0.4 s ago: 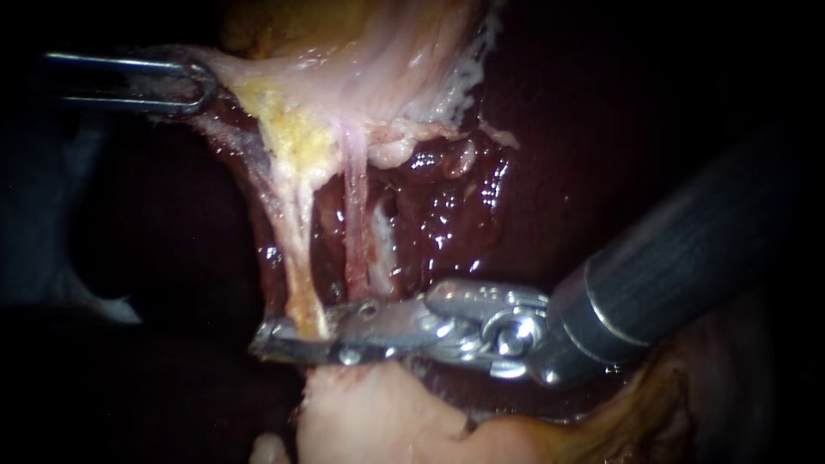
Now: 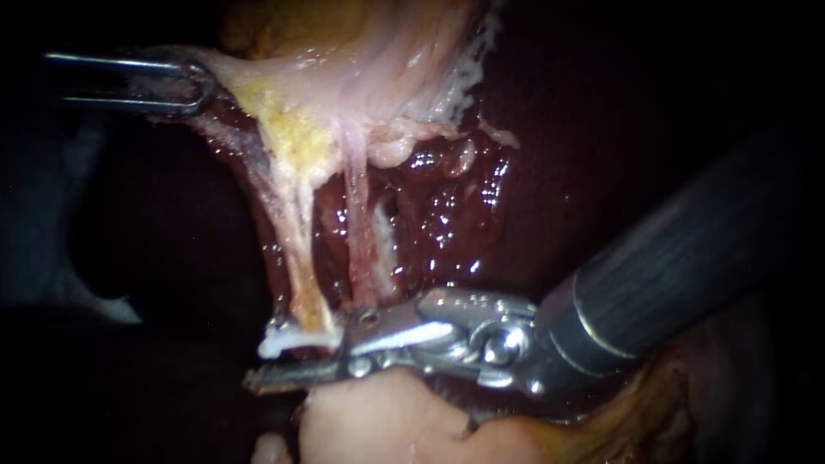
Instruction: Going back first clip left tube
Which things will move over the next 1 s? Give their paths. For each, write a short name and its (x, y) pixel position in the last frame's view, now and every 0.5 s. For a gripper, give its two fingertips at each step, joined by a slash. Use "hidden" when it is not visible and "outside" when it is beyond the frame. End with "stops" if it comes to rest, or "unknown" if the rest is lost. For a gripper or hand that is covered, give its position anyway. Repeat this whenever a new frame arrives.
white plastic surgical clip: (299, 340) (307, 320) (303, 318)
right gripper: (268, 324)/(245, 383) (286, 298)/(272, 363) (385, 255)/(378, 335)

